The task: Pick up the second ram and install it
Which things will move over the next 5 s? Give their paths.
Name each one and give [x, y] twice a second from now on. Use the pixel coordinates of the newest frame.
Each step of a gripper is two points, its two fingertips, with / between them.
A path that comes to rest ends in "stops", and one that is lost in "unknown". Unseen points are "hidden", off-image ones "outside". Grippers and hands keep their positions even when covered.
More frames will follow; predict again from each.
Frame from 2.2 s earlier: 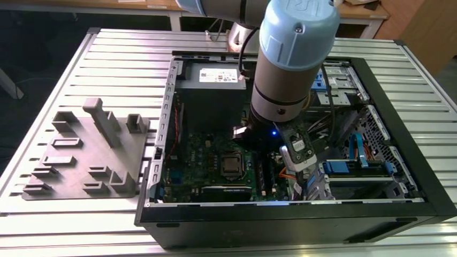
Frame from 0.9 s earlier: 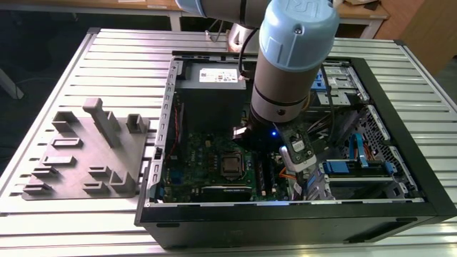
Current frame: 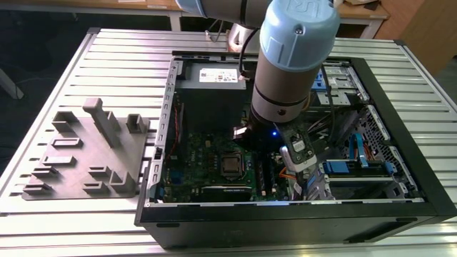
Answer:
gripper: [263, 160]/[263, 160] [263, 160]/[263, 160] [263, 160]/[263, 160] [264, 160]/[263, 160] [265, 159]/[262, 159] [266, 155]/[263, 155] [267, 151]/[264, 151] stops

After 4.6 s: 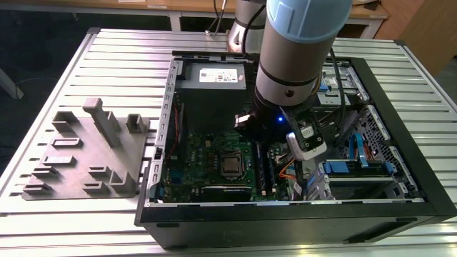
gripper: [268, 151]/[265, 151] [266, 151]/[266, 151] [266, 151]/[266, 151] [266, 149]/[266, 149] [265, 145]/[265, 145] [264, 140]/[264, 140] [263, 138]/[263, 138] stops

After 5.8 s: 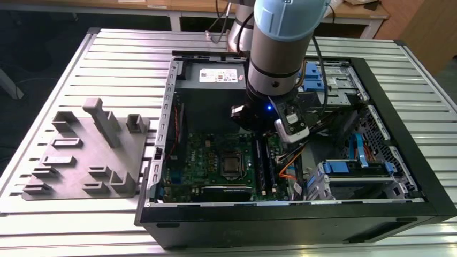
gripper: [260, 139]/[260, 139] [260, 140]/[260, 140] [260, 140]/[260, 140] [260, 140]/[260, 140] [260, 140]/[260, 140] [260, 140]/[260, 140] [260, 137]/[260, 137] [261, 136]/[261, 136] [261, 137]/[261, 137] [262, 142]/[262, 142] [263, 148]/[263, 148]

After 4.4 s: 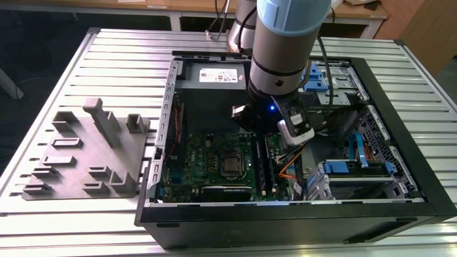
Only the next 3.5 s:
gripper: [261, 141]/[261, 141] [262, 147]/[262, 147] [263, 153]/[263, 153] [264, 159]/[264, 159] [265, 165]/[265, 165] [265, 167]/[265, 167] stops

